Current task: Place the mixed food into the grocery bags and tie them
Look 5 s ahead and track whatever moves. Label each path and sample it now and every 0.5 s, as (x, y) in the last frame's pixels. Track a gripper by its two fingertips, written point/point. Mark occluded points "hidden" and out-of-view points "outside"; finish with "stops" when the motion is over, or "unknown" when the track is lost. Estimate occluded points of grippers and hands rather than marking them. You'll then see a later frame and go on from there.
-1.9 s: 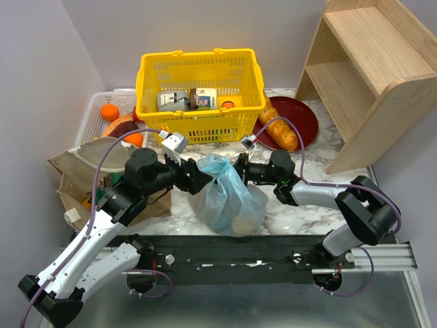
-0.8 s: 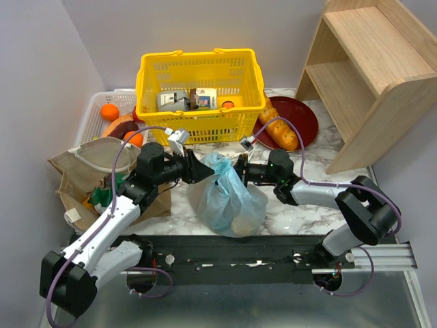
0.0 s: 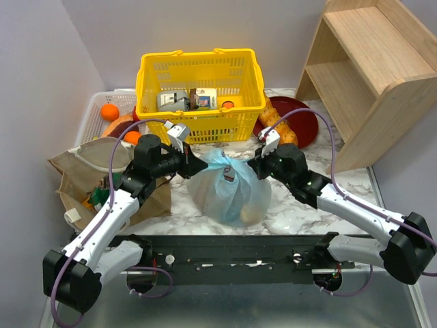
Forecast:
light blue plastic bag: (229, 189) (242, 172) (250, 168) (251, 169) (252, 168) (253, 168) (254, 172) stops
brown tote bag with groceries: (111, 184) (111, 184) (111, 184) (111, 184) (111, 184) (111, 184) (111, 184) (111, 184) (111, 184) (112, 184) (131, 183)
robot's left gripper: (207, 163)/(207, 163) (203, 163)/(203, 163) (199, 173)/(199, 173) (196, 168)/(196, 168) (193, 168)/(193, 168) (192, 168)/(192, 168) (178, 137)/(198, 147) (154, 108)/(178, 113) (101, 156)/(128, 147) (135, 177)/(154, 174) (170, 170)/(170, 170)
robot's right gripper: (250, 161)/(250, 161) (278, 148)/(278, 148) (289, 157)/(289, 157) (292, 151)/(292, 151) (293, 153)/(293, 153) (295, 152)/(295, 152) (298, 143)/(319, 146) (278, 140)/(295, 138) (266, 151)/(281, 144) (257, 157)/(273, 146) (240, 174)/(253, 157)

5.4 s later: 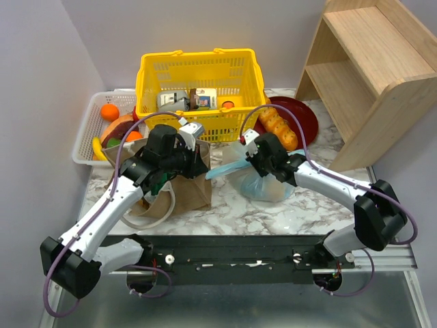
light blue plastic bag: (259, 172) (295, 148) (317, 141) (316, 126) (286, 116) (246, 136) (246, 148) (245, 155) (241, 160) (238, 163) (238, 163)
brown tote bag with groceries: (160, 180) (180, 175) (241, 168) stops
robot's left gripper: (208, 169)/(208, 169) (232, 167)/(232, 167) (285, 158)/(288, 162) (220, 109)/(244, 123) (199, 147)/(221, 155) (202, 151)/(202, 151) (200, 150)/(200, 150) (197, 151)/(197, 151) (196, 150)/(196, 150) (174, 129)/(198, 137) (137, 108)/(161, 102)
robot's right gripper: (257, 165)/(257, 164) (290, 139)/(290, 139) (315, 127)/(315, 127) (319, 112)/(319, 112) (297, 100)/(297, 100) (255, 116)/(255, 116) (263, 148)/(263, 148) (221, 164)/(221, 164) (228, 164)/(229, 163) (226, 159)/(242, 141) (273, 100)/(295, 96)

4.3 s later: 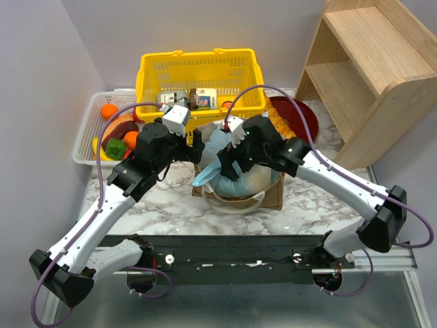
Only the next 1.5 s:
robot's left gripper: (180, 136)/(203, 144) (160, 115)/(185, 116) (122, 107)/(147, 100) (110, 112)/(137, 104)
robot's right gripper: (222, 172)/(237, 156) (247, 113)/(268, 103) (299, 102)/(324, 101) (311, 107)/(338, 107)

